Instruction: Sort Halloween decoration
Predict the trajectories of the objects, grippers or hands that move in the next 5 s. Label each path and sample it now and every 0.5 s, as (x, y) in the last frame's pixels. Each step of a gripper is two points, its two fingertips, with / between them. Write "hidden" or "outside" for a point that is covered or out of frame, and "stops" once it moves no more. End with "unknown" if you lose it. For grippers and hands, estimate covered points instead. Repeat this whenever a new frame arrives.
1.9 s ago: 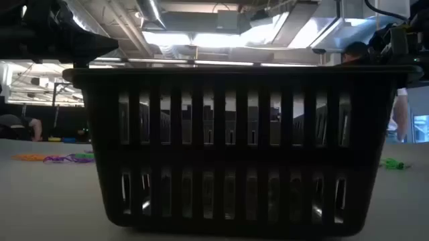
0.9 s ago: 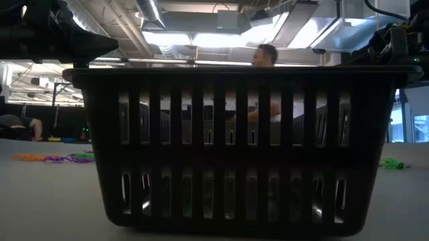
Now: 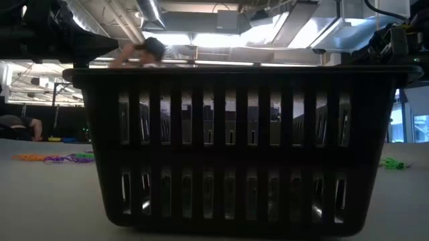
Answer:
robot's right gripper: (328, 69)/(327, 70) (328, 69)/(327, 70) (328, 69)/(327, 70) (328, 69)/(327, 70) (328, 69)/(327, 70) (328, 69)/(327, 70) (327, 65)/(327, 65) (327, 71)/(327, 71) (327, 64)/(327, 64) (325, 83)/(325, 83) (324, 102)/(324, 102)

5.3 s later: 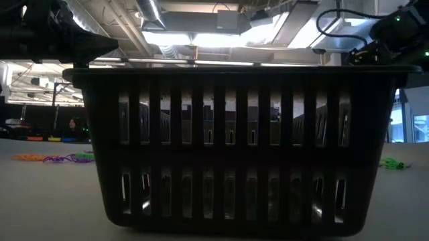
black plastic basket: (238, 149) (238, 149) (238, 149) (237, 149) (234, 149) (231, 149) stops
robot's right gripper: (326, 105)/(326, 105) (326, 108)/(327, 108) (305, 109)/(311, 111) (299, 136)/(302, 136) (303, 145)/(306, 146) (308, 155)/(311, 155) (305, 156)/(306, 156) (288, 141)/(289, 142) (257, 98)/(257, 99) (230, 85)/(230, 86) (211, 102)/(212, 103)

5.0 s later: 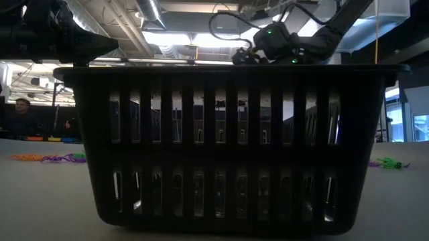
robot's right gripper: (211, 102)/(212, 103) (217, 105)/(220, 105) (241, 95)/(245, 96) (280, 115)/(286, 116) (303, 137)/(310, 136) (304, 143)/(311, 142) (301, 154)/(308, 153) (304, 156)/(305, 156) (301, 141)/(301, 141) (311, 150)/(316, 149) (311, 155)/(312, 155)

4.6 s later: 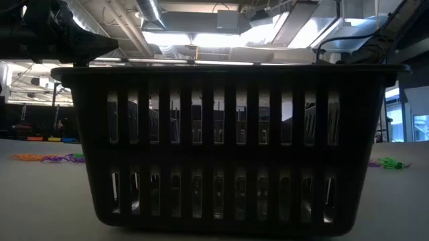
robot's right gripper: (313, 154)/(318, 152) (310, 154)/(310, 154) (280, 129)/(280, 129) (261, 68)/(261, 68) (243, 72)/(243, 73) (223, 96)/(223, 98) (239, 81)/(241, 83) (296, 96)/(301, 96) (325, 124)/(332, 124) (339, 151)/(347, 150) (343, 159)/(348, 157)

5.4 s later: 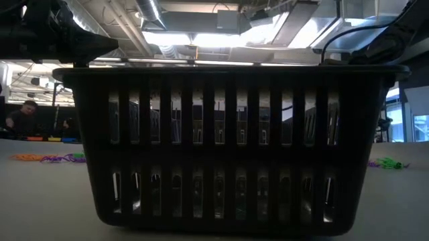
purple toy spider: hidden hidden hidden (244, 32) (219, 92) (177, 191) stops
robot's left gripper: (117, 43)/(117, 43) (117, 43)/(117, 43) (117, 43)/(117, 42) (117, 43)/(117, 43) (117, 43)/(117, 42) (117, 43)/(117, 43) (117, 43)/(117, 43) (117, 43)/(117, 42) (116, 29)/(116, 29) (115, 23)/(115, 22) (124, 67)/(124, 67)
robot's right gripper: (343, 157)/(343, 157) (327, 142)/(327, 142) (267, 50)/(267, 50) (235, 27)/(235, 27) (215, 40)/(213, 48) (244, 44)/(244, 59) outside outside outside outside/(322, 6) (324, 12)/(324, 16)

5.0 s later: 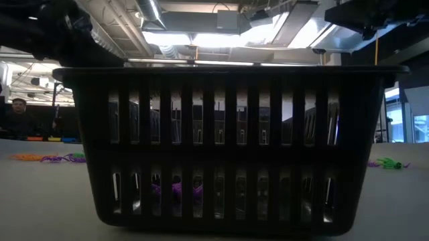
black plastic basket: (227, 149) (227, 149) (227, 149) (227, 149) (227, 149) (229, 149) (233, 149) (233, 149) (233, 149) (235, 149) (250, 149)
purple toy spider: (177, 191) (177, 191) (177, 191) (177, 191) (177, 191) (179, 191) (182, 190) (182, 190) (182, 190) (184, 190) (199, 189)
robot's left gripper: (124, 65)/(123, 64) (124, 97)/(124, 97) (125, 111)/(128, 111) (118, 137)/(122, 138) (117, 149)/(120, 151) (119, 152)/(121, 153) (136, 143)/(136, 143) (140, 134)/(141, 134) (130, 139)/(136, 139) (129, 153)/(136, 154) (137, 154)/(140, 154)
robot's right gripper: (324, 11)/(324, 15) (324, 20)/(323, 24) stops

